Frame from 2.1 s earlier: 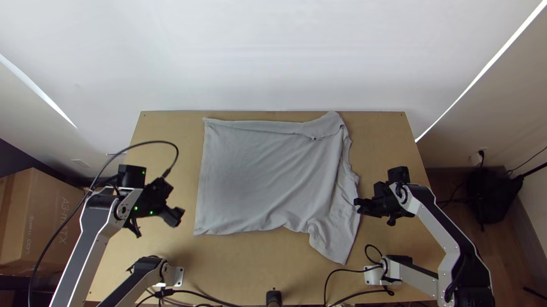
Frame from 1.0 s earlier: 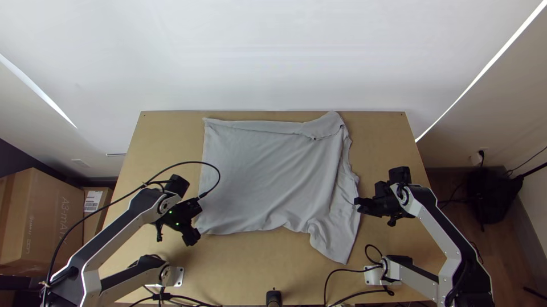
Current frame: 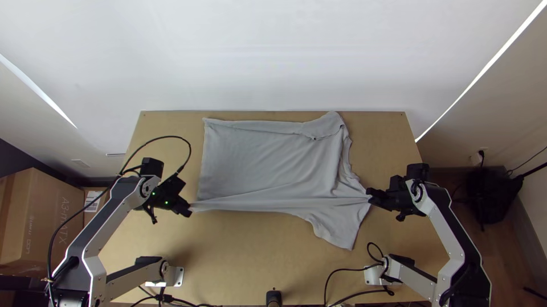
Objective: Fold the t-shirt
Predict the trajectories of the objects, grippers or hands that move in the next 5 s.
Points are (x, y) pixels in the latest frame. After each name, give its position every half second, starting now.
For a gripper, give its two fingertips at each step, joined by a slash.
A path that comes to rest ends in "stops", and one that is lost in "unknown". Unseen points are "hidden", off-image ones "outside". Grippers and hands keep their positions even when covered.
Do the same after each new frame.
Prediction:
grey t-shirt: (279, 173) (274, 145) (275, 104) (270, 77) (267, 117) (265, 173) (265, 218) (269, 208) (273, 198) (275, 187) (276, 184)
robot's left gripper: (181, 202)/(197, 214) (171, 141)/(171, 141) (131, 72)/(131, 72) (98, 13)/(136, 12) (36, 1)/(36, 1) outside (152, 143)/(152, 143) (181, 147)/(181, 147) (183, 135)/(200, 132) (193, 121)/(196, 121) (193, 123)/(195, 122)
robot's right gripper: (359, 196)/(379, 204) (368, 147)/(389, 151) (395, 67)/(419, 72) outside/(440, 3) (484, 4)/(514, 17) outside (369, 136)/(392, 139) (343, 146)/(362, 151) (336, 130)/(354, 135) (337, 114)/(354, 120) (338, 117)/(355, 123)

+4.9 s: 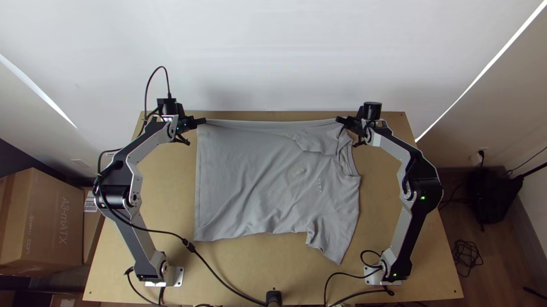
robot's left gripper: (186, 123)/(203, 120) (185, 137)/(202, 134) (194, 149)/(194, 149) (186, 158)/(206, 155) (173, 154)/(194, 150) (162, 157)/(185, 153) (159, 159)/(183, 155) (168, 175)/(192, 177) (175, 229)/(190, 248) (186, 230)/(199, 247) (191, 223)/(204, 239)
robot's right gripper: (337, 115)/(355, 121) (340, 115)/(359, 121) (341, 133)/(359, 139) (343, 146)/(362, 153) (373, 148)/(392, 159) (360, 193)/(380, 202) (351, 209)/(370, 216) (345, 211)/(364, 218) (344, 212)/(363, 218) (342, 212)/(361, 218) (349, 204)/(368, 212)

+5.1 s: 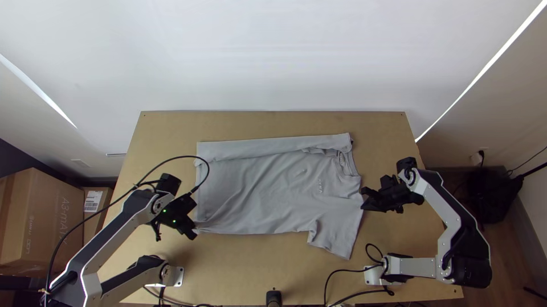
grey t-shirt: (279, 189) (279, 185) (279, 176) (277, 165) (276, 160) (276, 159) (276, 159) (263, 161) (241, 164) (220, 166) (237, 163)
robot's left gripper: (187, 221)/(201, 236) (188, 219)/(188, 219) (191, 187)/(191, 187) (188, 150)/(201, 160) (195, 144)/(197, 145) (186, 142)/(202, 146) (181, 160)/(195, 159) (197, 161)/(211, 161) (203, 163)/(218, 162) (149, 175)/(164, 169) (203, 143)/(221, 145)
robot's right gripper: (352, 203)/(370, 212) (354, 197)/(372, 206) (350, 174)/(368, 181) (345, 144)/(362, 152) (341, 130)/(357, 139) (347, 132)/(363, 141) (363, 112)/(370, 129) (361, 110)/(367, 127) (355, 113)/(362, 129) (351, 123)/(360, 138) (344, 127)/(354, 141)

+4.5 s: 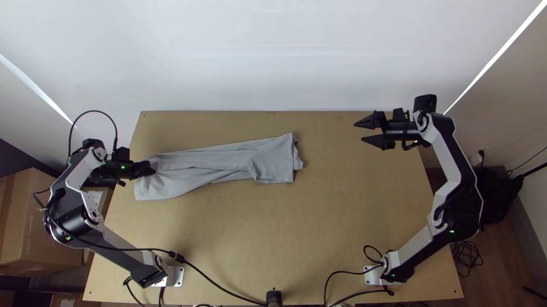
grey t-shirt: (220, 166) (237, 163) (254, 160) (265, 158) stops
robot's left gripper: (149, 175)/(164, 169) (203, 143)/(221, 145) (254, 138)/(273, 142) (284, 138)/(302, 145) (225, 101)/(246, 104) (183, 117)/(206, 119) (164, 123)/(189, 124) (174, 119)/(198, 119) (161, 120)/(186, 119) (153, 121)/(178, 119) (154, 121)/(179, 119)
robot's right gripper: (351, 123)/(360, 138) (344, 127)/(354, 141) (344, 131)/(355, 145) (337, 142)/(350, 153) (299, 139)/(313, 147) (252, 144)/(268, 146) (273, 152)/(292, 155) (299, 151)/(319, 153) (274, 147)/(293, 138) (279, 136)/(298, 127) (302, 126)/(322, 129)

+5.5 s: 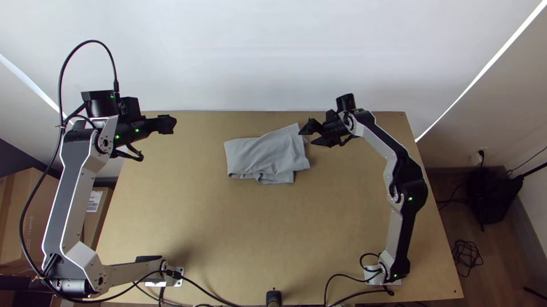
grey t-shirt: (268, 156) (268, 156) (268, 156) (272, 154) (312, 140) (374, 141) (390, 146) stops
robot's left gripper: (155, 123)/(180, 121) (153, 125)/(177, 123) (149, 125)/(174, 123) (148, 125)/(173, 122) (145, 123)/(171, 121) (146, 123)/(172, 121) (141, 121)/(168, 120) (111, 111)/(143, 110) (62, 134)/(104, 134) (103, 175)/(138, 176) (147, 185)/(171, 183)
robot's right gripper: (296, 132)/(310, 142) (280, 140)/(295, 147) (276, 143)/(293, 147) (285, 141)/(302, 146) (326, 127)/(342, 136) (394, 138)/(407, 154) (436, 127)/(457, 142) (472, 86)/(506, 99) (501, 101)/(546, 113) (453, 166)/(495, 170) (386, 176)/(415, 175)

